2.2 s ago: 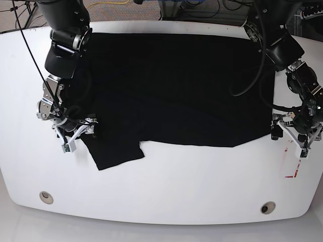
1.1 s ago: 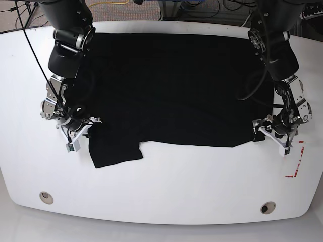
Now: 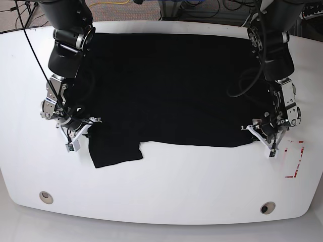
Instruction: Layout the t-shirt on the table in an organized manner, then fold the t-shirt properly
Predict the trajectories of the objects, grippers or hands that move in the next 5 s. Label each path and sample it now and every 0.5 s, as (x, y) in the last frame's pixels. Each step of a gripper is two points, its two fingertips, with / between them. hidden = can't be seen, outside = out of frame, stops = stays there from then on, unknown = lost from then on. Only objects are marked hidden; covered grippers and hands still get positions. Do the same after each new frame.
black t-shirt: (169, 92) (169, 94) (168, 97) (166, 88) (165, 79) (164, 70) (164, 63) (164, 60) (165, 58) (165, 60) (166, 62)
robot's left gripper: (254, 140)/(251, 140) (254, 147)/(254, 147) (256, 147)/(255, 147) (257, 141)/(257, 141) (259, 131)/(258, 130) (262, 114)/(261, 114) (264, 100)/(264, 100) (268, 96)/(264, 94) (277, 105)/(259, 93) (276, 114)/(256, 105) (274, 100)/(255, 91)
robot's right gripper: (94, 134)/(93, 134) (92, 135)/(91, 135) (84, 139)/(83, 139) (75, 128)/(74, 129) (68, 108)/(67, 108) (70, 81)/(69, 81) (72, 66)/(71, 66) (78, 55)/(64, 61) (79, 66)/(55, 74) (90, 73)/(78, 77) (91, 58)/(87, 59)

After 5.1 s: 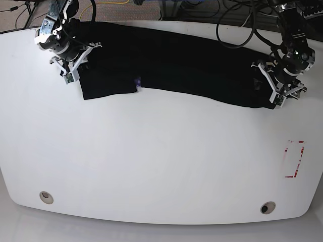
black t-shirt: (167, 63) (164, 74) (160, 87) (155, 88) stops
robot's left gripper: (276, 99)/(257, 90) (274, 95)/(255, 88) (273, 102)/(255, 96) (275, 111)/(256, 103) (279, 115)/(259, 107) stops
robot's right gripper: (91, 64)/(87, 64) (87, 82)/(84, 83) (79, 95)/(76, 96) (84, 104)/(64, 110) (85, 120)/(61, 124) (88, 120)/(64, 123) (83, 121)/(82, 122) (84, 122)/(83, 122) (107, 97)/(106, 97) (120, 75)/(119, 75) (125, 68)/(110, 80)

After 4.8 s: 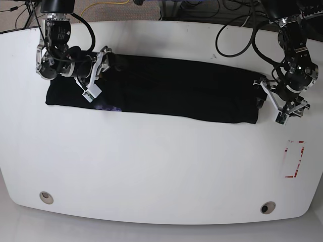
black t-shirt: (155, 86) (155, 86) (158, 89) (163, 93) (163, 93) (163, 93) (162, 93) (157, 93) (145, 93) (137, 93) (132, 93)
robot's left gripper: (279, 118)/(259, 109) (279, 119)/(259, 111) (277, 121)/(257, 116) (286, 112)/(265, 111) (282, 106)/(262, 107) (270, 110)/(253, 111) (256, 108)/(255, 108) (256, 115)/(254, 115) (213, 111)/(211, 109) (176, 115)/(175, 114) (167, 114)/(161, 108)
robot's right gripper: (127, 66)/(114, 76) (95, 79)/(87, 83) (97, 76)/(91, 78) (104, 82)/(99, 84) stops

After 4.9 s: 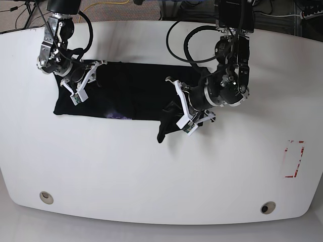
black t-shirt: (133, 93) (131, 93) (131, 93) (130, 92) (129, 92) (127, 92) (127, 92) (128, 92) (128, 92) (128, 89) (128, 100)
robot's left gripper: (169, 113)/(166, 111) (140, 112)/(129, 99) (183, 124)/(171, 113) (196, 112)/(196, 112) (199, 101)/(198, 101) (198, 102)/(198, 102) (201, 101)/(200, 101) (201, 100)/(201, 100) (201, 101)/(201, 100) (202, 101)/(201, 100) (192, 102)/(191, 101)
robot's right gripper: (104, 83)/(99, 85) (104, 83)/(99, 85) (104, 84)/(99, 85) (104, 85)/(99, 87) (101, 94)/(95, 97) (71, 104)/(44, 106) (58, 92)/(40, 85) (62, 95)/(47, 87) (77, 99)/(64, 93) (73, 90)/(72, 90) (82, 109)/(81, 110)

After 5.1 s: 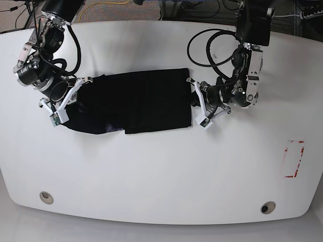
black t-shirt: (129, 102) (141, 107) (145, 106) (145, 104) (145, 103) (146, 103) (146, 102) (146, 102) (147, 103) (147, 103) (149, 109)
robot's left gripper: (189, 101)/(189, 101) (180, 100)/(180, 100) (179, 100)/(178, 99) (179, 100)/(178, 99) (182, 101)/(181, 100) (211, 125)/(196, 118) (282, 135)/(266, 131) (305, 126)/(290, 123) (305, 122)/(290, 119) stops
robot's right gripper: (88, 111)/(87, 112) (123, 120)/(122, 120) (137, 121)/(136, 122) (151, 119)/(136, 128) (173, 123)/(154, 135) (159, 127)/(140, 140) (170, 122)/(152, 136) (191, 108)/(175, 126) (186, 112)/(180, 118) (185, 121)/(184, 122) (181, 140)/(180, 142)

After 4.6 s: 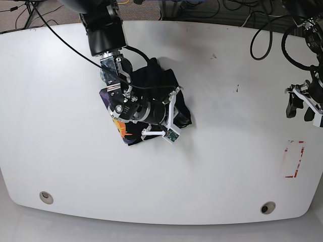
black t-shirt: (147, 103) (150, 110) (153, 117) (154, 118) (154, 118) (154, 117) (154, 117) (154, 117) (154, 117) (151, 115) (161, 112)
robot's left gripper: (305, 121)/(289, 118) (304, 121)/(289, 118) (301, 118)/(286, 115) (299, 116)/(284, 112) (298, 113)/(283, 110) (272, 113)/(257, 106) (202, 127)/(188, 114) (160, 108)/(149, 93) (175, 108)/(165, 94) (191, 119)/(180, 106) (199, 134)/(189, 123)
robot's right gripper: (186, 124)/(184, 125) (183, 142)/(181, 144) (178, 156)/(176, 157) (174, 162)/(173, 164) (187, 166)/(184, 168) (195, 157)/(176, 173) (136, 144)/(131, 147) (128, 142)/(124, 144) (130, 142)/(127, 144) (127, 125)/(123, 126) (144, 104)/(140, 105)

